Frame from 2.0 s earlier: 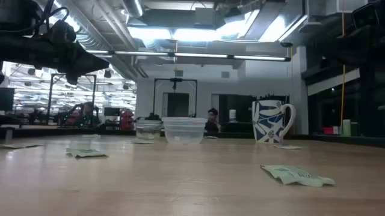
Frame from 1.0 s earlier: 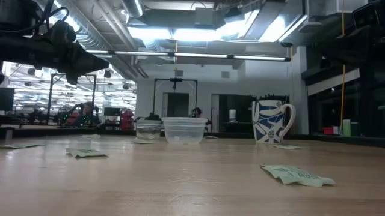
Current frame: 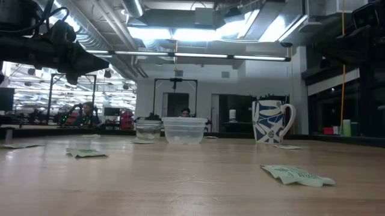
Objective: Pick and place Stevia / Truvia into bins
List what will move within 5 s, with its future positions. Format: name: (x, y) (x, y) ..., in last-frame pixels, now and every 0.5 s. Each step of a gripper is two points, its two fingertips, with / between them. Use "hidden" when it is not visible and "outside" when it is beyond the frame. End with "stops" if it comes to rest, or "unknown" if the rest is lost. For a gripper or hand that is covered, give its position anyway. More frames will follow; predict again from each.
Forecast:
robot's right gripper: (317, 46)/(315, 47) (317, 46)/(315, 46) (317, 46)/(315, 47) (317, 46)/(315, 47) (317, 46)/(315, 47) (316, 43)/(314, 44) (306, 40)/(305, 41) (305, 53)/(304, 53) (302, 59)/(301, 59) (297, 51)/(297, 51) (296, 52)/(296, 52)

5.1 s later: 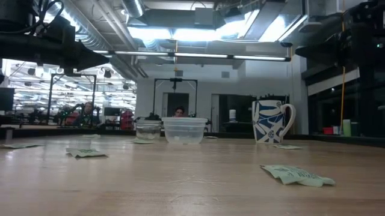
robot's left gripper: (108, 61)/(108, 61) (114, 67)/(114, 67) (123, 69)/(123, 69) (111, 72)/(112, 72) (107, 74)/(112, 73) (97, 80)/(105, 78) (85, 105)/(95, 106) (82, 120)/(94, 122) (86, 133)/(97, 136) (84, 135)/(95, 137) (83, 138)/(93, 139)
robot's right gripper: (296, 50)/(295, 50) (278, 48)/(278, 49) (263, 39)/(263, 39) (250, 45)/(250, 45) (247, 48)/(247, 49) (249, 53)/(248, 53) stops

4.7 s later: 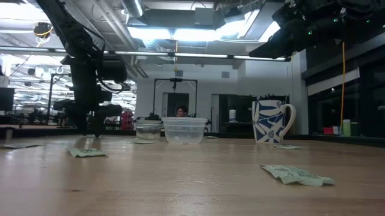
green sweetener packet: (91, 136) (93, 136) (95, 134) (104, 124) (118, 108) (130, 92) (135, 85) (143, 91) (151, 103) (148, 111) (146, 117)
robot's left gripper: (83, 136)/(94, 139) (85, 138)/(92, 139) (90, 139)/(90, 139) (102, 126)/(102, 126) (116, 110)/(116, 110) (133, 88)/(133, 88) (136, 80)/(136, 80) (143, 94)/(143, 94) (153, 101)/(153, 101) (147, 106)/(147, 106) (143, 119)/(143, 119)
robot's right gripper: (249, 55)/(249, 55) (249, 55)/(249, 55) (249, 55)/(249, 55) (250, 58)/(250, 58) (251, 58)/(250, 59) (251, 59)/(251, 59) (251, 58)/(250, 58) (247, 47)/(246, 47) stops

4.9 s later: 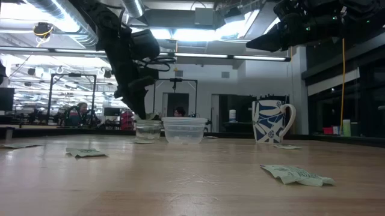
green sweetener packet: (146, 117) (150, 116) (152, 117) (151, 121) (149, 125) (150, 128) (151, 130) stops
robot's left gripper: (143, 118)/(143, 118) (147, 117)/(147, 117) (150, 116)/(150, 116) (149, 126)/(149, 126) (150, 126)/(151, 126) (150, 125)/(151, 126) (154, 116)/(157, 116) (154, 103)/(155, 103) (157, 83)/(157, 83) (144, 85)/(144, 85) (138, 76)/(138, 76)
robot's right gripper: (246, 45)/(246, 45) (246, 45)/(246, 45) (246, 45)/(246, 45) (246, 45)/(246, 46) (241, 54)/(241, 54) (241, 54)/(240, 54) (241, 54)/(240, 54) (241, 57)/(241, 57) (246, 60)/(245, 61) (246, 57)/(246, 57) (215, 74)/(215, 74)

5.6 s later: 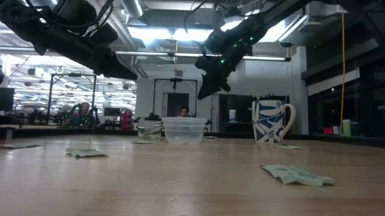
green sweetener packet: (210, 137) (210, 137) (210, 137) (210, 137) (210, 137) (210, 137) (210, 137) (210, 137) (210, 137) (212, 124) (214, 112)
robot's right gripper: (198, 99)/(199, 99) (198, 103)/(200, 104) (206, 108)/(211, 109) (204, 93)/(209, 95) (199, 102)/(204, 104) (198, 111)/(203, 113) (203, 122)/(209, 124) (204, 134)/(210, 135) (206, 137)/(212, 138) (210, 138)/(211, 138) (212, 127)/(212, 127)

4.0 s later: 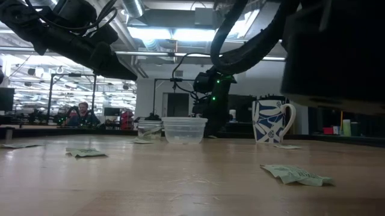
green sweetener packet: (210, 137) (212, 124) (214, 112) (216, 100) (217, 83) (217, 71) (208, 79) (197, 89) (184, 107) (185, 120) (186, 134)
robot's right gripper: (206, 137)/(212, 138) (210, 138)/(211, 138) (212, 127)/(212, 127) (213, 100)/(213, 100) (219, 82)/(219, 82) (213, 68)/(213, 68) (205, 78)/(205, 78) (193, 90)/(193, 90) (185, 109)/(185, 109) (184, 115)/(184, 115) (184, 115)/(183, 116)

